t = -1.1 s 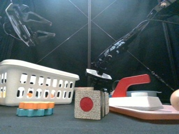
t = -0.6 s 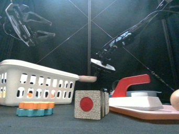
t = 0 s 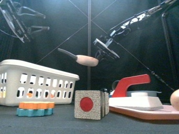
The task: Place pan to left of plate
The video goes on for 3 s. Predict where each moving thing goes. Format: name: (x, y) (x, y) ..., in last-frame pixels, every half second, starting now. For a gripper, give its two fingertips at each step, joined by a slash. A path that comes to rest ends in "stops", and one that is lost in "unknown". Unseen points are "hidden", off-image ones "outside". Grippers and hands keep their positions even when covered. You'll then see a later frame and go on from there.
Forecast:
peach toy frying pan with gray handle: (83, 59) (78, 54) (73, 67) (64, 88) (59, 96) (59, 99) (59, 101)
right gripper: (95, 60)/(97, 62) (94, 55)/(96, 57) (92, 67)/(95, 69) (84, 86)/(87, 87) (80, 94)/(84, 95) (80, 97)/(87, 97) (79, 99)/(89, 100)

